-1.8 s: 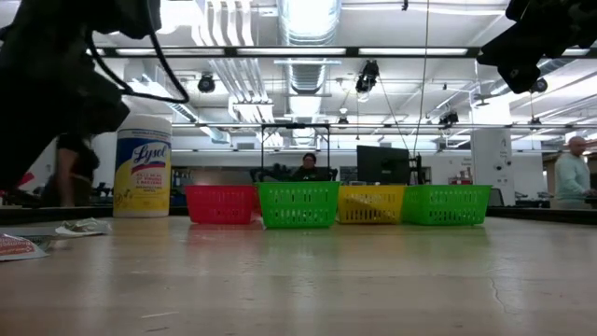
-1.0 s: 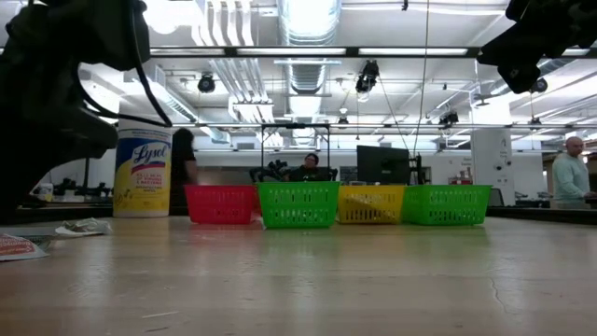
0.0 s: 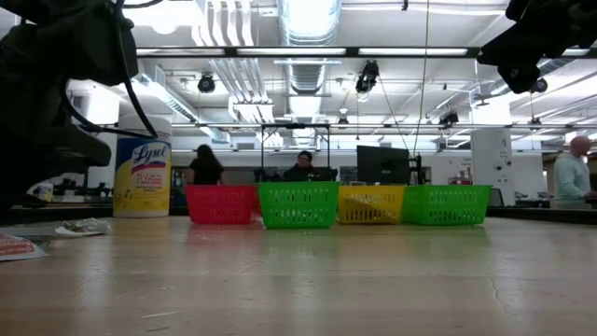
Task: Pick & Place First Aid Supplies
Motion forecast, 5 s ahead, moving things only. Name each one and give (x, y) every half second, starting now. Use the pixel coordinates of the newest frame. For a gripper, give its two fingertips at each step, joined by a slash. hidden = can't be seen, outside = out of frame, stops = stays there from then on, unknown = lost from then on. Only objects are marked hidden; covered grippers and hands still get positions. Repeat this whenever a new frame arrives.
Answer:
white first aid packet: hidden hidden (7, 220) (109, 167) (211, 114) (294, 78) (299, 108) (305, 138) (309, 162) hidden hidden
robot's left gripper: outside outside outside (110, 113)/(110, 113) (226, 54)/(226, 54) (288, 68)/(288, 68) (308, 107)/(308, 107) (298, 133)/(298, 133) (289, 154)/(289, 154) (285, 188)/(285, 188) (283, 197)/(283, 197)

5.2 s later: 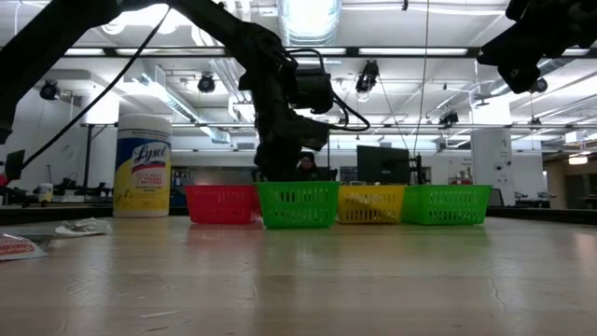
robot's left gripper: (284, 197)/(285, 196) (265, 152)/(270, 147) (226, 115)/(233, 106) (204, 104)/(213, 97) (137, 134)/(146, 133) (90, 167)/(108, 167) (51, 207)/(73, 207) (48, 230)/(72, 229) (48, 230)/(69, 229) (53, 224)/(68, 223) (57, 226)/(65, 225)

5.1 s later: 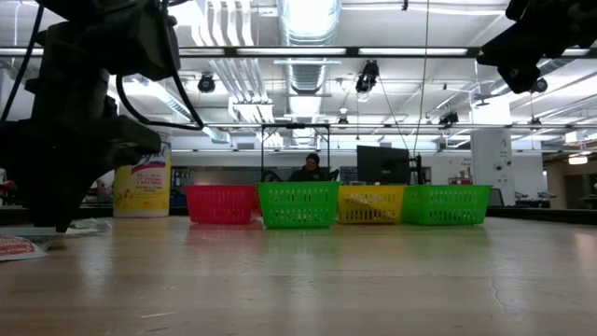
flat wrapped bandage: (76, 231) (77, 227) (156, 156) (236, 119) (282, 134) (302, 158) hidden hidden hidden hidden hidden
robot's left gripper: (57, 227)/(65, 226) (60, 225)/(61, 225) (131, 151)/(131, 151) (227, 103)/(227, 103) (278, 118)/(278, 118) (292, 171)/(292, 171) (289, 196)/(289, 196) (287, 198)/(291, 196) (283, 162)/(299, 153) (213, 110)/(229, 102) (159, 103)/(176, 99)

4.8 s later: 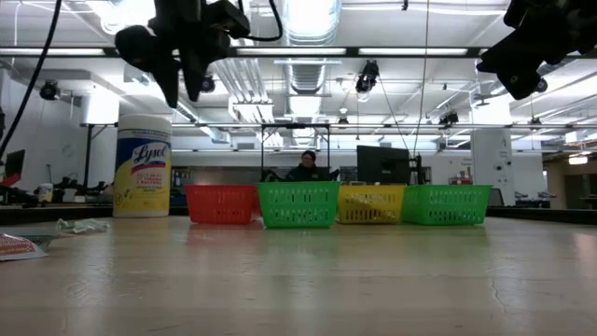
green-printed bandage packet: (77, 226) (77, 226) (77, 226) (77, 226) (77, 226) (77, 226) (74, 227) (69, 226) (60, 214) (97, 151) (175, 97)
robot's left gripper: (176, 103)/(193, 98) (136, 112)/(152, 109) (96, 132)/(112, 131) (71, 176)/(86, 174) (55, 207)/(72, 205) (64, 223)/(80, 222) (68, 220)/(77, 219) (71, 219)/(72, 219) (65, 198)/(65, 198) (74, 136)/(74, 136) (164, 78)/(164, 78)

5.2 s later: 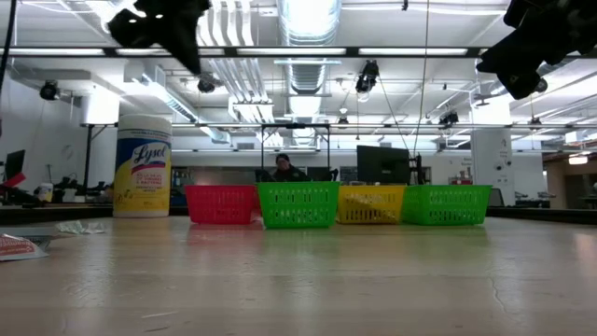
green-printed bandage packet: (209, 80) (280, 93) (302, 140) (300, 182) hidden hidden hidden hidden hidden hidden hidden
robot's left gripper: (195, 69)/(195, 69) (266, 77)/(266, 77) (288, 119)/(288, 119) (286, 168)/(286, 168) (284, 183)/(284, 183) (281, 182)/(290, 183) (276, 132)/(289, 127) (203, 102)/(216, 99) (170, 94)/(180, 92) (144, 113)/(152, 112) (105, 161)/(113, 160)

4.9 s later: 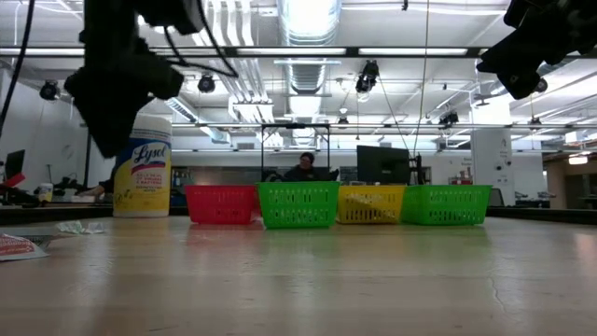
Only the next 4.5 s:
small bandage packet: (91, 228) (91, 228) (91, 228) (91, 227) (91, 226) (148, 187) (223, 123) (285, 101) (315, 134) hidden
robot's left gripper: (115, 150)/(124, 149) (93, 189)/(99, 190) (99, 208)/(106, 210) (99, 222)/(101, 224) (105, 223)/(105, 223) (144, 187)/(144, 187) (216, 114)/(216, 114) (279, 86)/(279, 86) (311, 118)/(311, 118) (294, 166)/(294, 166)

